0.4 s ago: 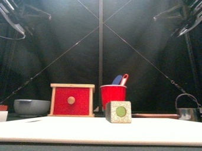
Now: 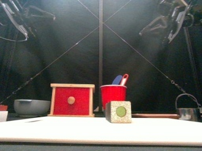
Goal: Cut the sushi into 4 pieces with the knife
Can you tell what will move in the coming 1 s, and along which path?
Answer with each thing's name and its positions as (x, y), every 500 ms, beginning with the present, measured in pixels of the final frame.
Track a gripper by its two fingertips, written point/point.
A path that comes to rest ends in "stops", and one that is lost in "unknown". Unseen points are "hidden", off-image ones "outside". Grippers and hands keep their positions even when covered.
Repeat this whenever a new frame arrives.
left gripper: (54, 19)/(35, 38) (56, 24)/(36, 42) (56, 25)/(36, 42)
right gripper: (140, 35)/(162, 44) (130, 52)/(133, 58) (125, 75)/(131, 79)

